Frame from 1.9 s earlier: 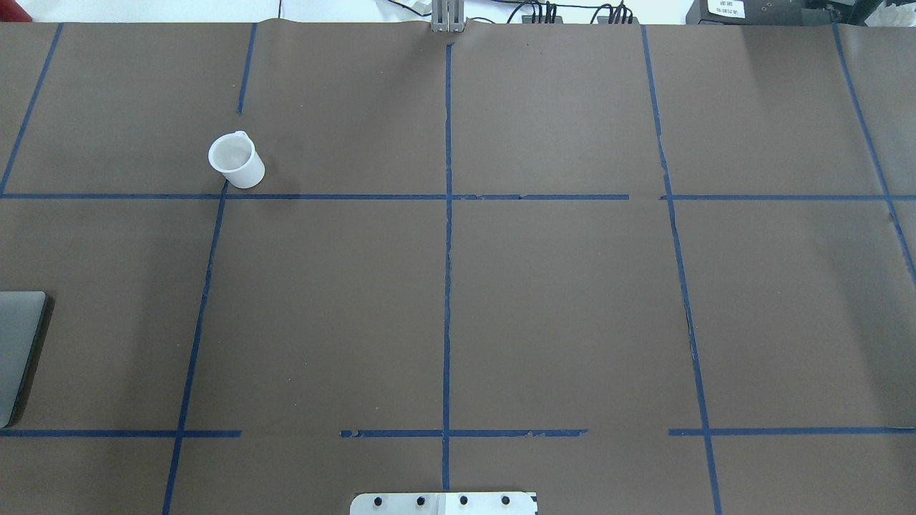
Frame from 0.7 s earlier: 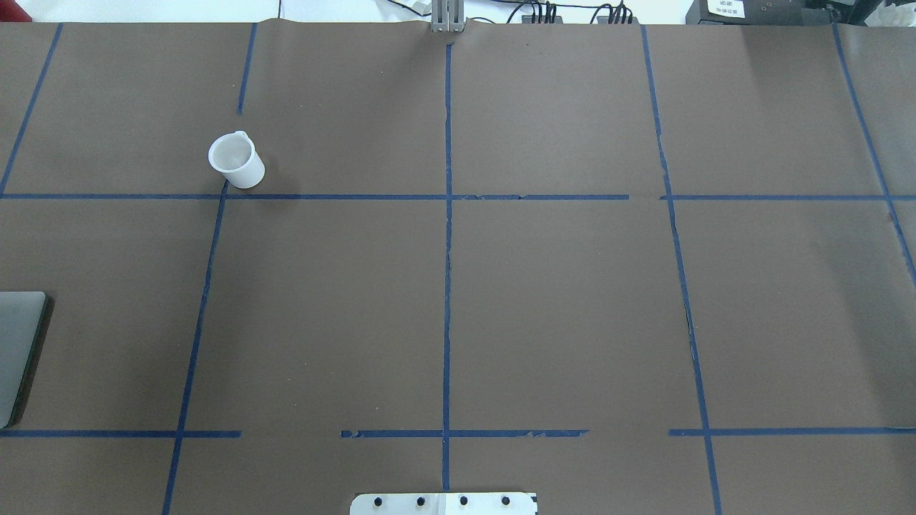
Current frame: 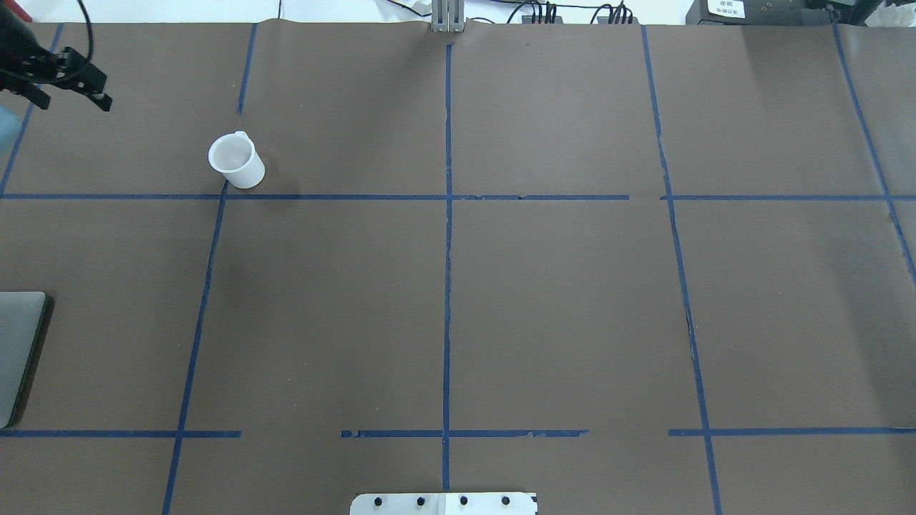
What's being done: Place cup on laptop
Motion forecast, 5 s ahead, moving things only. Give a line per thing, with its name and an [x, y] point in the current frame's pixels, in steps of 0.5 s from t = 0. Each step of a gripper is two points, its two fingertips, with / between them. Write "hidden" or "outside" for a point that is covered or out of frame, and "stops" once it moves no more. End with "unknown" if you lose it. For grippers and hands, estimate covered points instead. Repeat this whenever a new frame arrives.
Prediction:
white cup with handle: [236, 160] [236, 160] [236, 160] [235, 162] [227, 161] [192, 148] [116, 150] hidden hidden hidden hidden
robot's left gripper: [50, 106]/[105, 107] [163, 112]/[213, 108] [213, 131]/[260, 128] [227, 153]/[263, 151] [243, 154]/[250, 154] [214, 134]/[222, 133] [114, 141]/[123, 142] outside outside outside outside

